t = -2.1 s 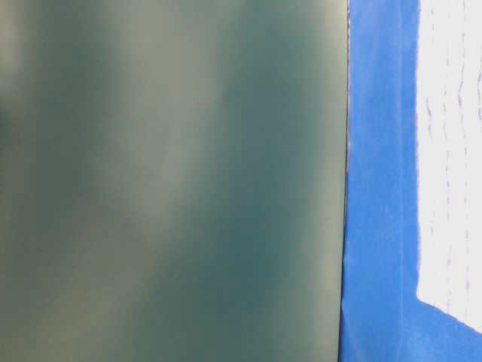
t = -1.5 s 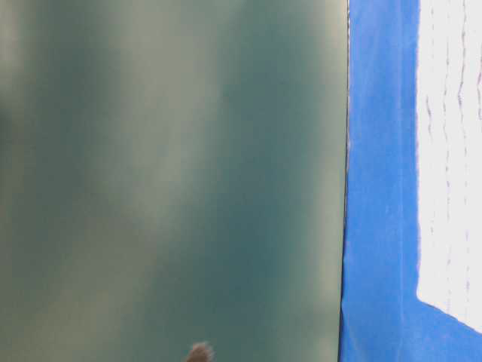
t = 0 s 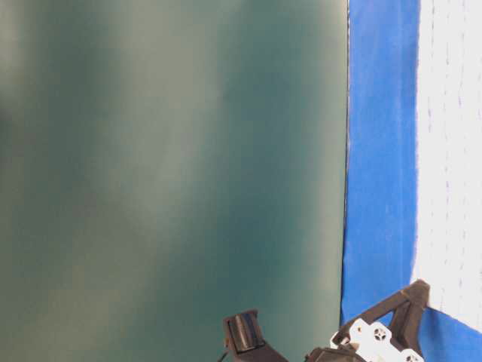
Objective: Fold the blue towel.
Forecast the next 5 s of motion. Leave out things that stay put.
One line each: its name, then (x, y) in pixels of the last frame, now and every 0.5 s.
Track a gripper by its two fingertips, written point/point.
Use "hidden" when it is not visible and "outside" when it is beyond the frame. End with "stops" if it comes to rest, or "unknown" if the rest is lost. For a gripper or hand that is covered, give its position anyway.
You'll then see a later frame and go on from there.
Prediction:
white towel with blue stripes: (452, 157) (450, 159) (456, 193) (465, 235) (474, 277) hidden hidden hidden hidden hidden hidden
left gripper: (422, 281)/(428, 286) (417, 287)/(423, 291) outside outside outside outside outside (456, 341)/(476, 360) (431, 326)/(457, 354) (480, 327)/(480, 349) (480, 340)/(480, 353)

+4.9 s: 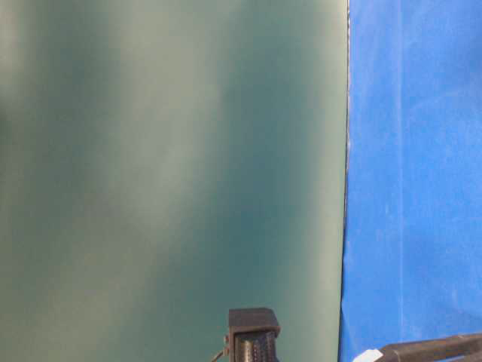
white towel with blue stripes: hidden hidden hidden (428, 176) (413, 110) (397, 64) (379, 31) (361, 24) (366, 27) (418, 79) (428, 87)
left gripper: (480, 338)/(480, 353) (480, 348)/(480, 354) (412, 332)/(417, 338) (352, 300)/(360, 306) (335, 206)/(343, 213) (322, 94)/(332, 100) (312, 3)/(324, 7) (310, 0)/(324, 0) outside (480, 41)/(480, 49) (480, 51)/(480, 59)
right gripper: outside outside outside outside outside outside (250, 59)/(254, 56) (237, 49)/(241, 46) (261, 57)/(264, 53) (295, 120)/(299, 116) (301, 132)/(305, 128)

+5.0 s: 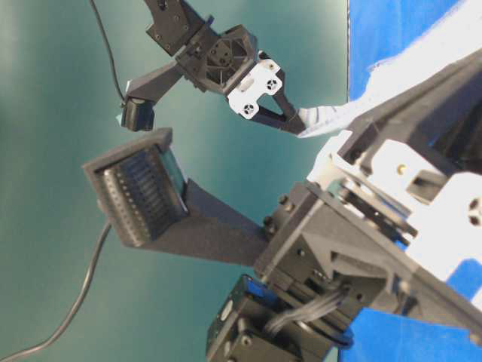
white towel with blue stripes: (428, 87) (429, 98) (432, 107) (432, 107) (432, 107) (432, 107) (433, 107) (433, 106) (430, 105) (418, 102) (422, 98)
left gripper: (480, 49)/(480, 57) (464, 106)/(479, 122) (328, 173)/(365, 187) (318, 188)/(333, 191) (316, 171)/(325, 176) (331, 167)/(337, 171) (348, 167)/(354, 172) (365, 167)/(371, 173) (372, 166)/(378, 171) (342, 159)/(348, 163) (360, 154)/(367, 158)
right gripper: (301, 132)/(305, 127) (290, 136)/(295, 131) (253, 54)/(259, 50) outside (276, 12)/(283, 10) (326, 75)/(331, 71) (345, 78)/(350, 74) (363, 81)/(368, 76) (371, 82)/(376, 76) (346, 72)/(350, 68) (362, 49)/(367, 44)

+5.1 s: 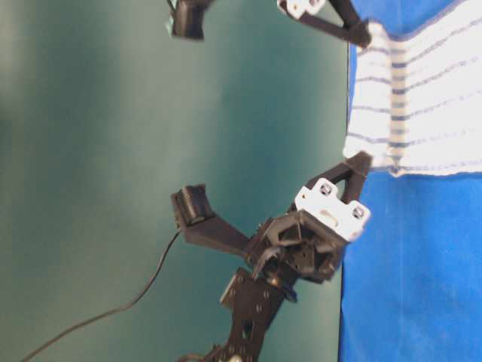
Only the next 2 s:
white towel with blue stripes: (423, 98) (446, 88) (462, 82) stops
left gripper: (363, 153)/(370, 158) (436, 152)/(439, 157) (480, 153)/(480, 159) (480, 162)/(480, 174) (480, 173)/(480, 192)

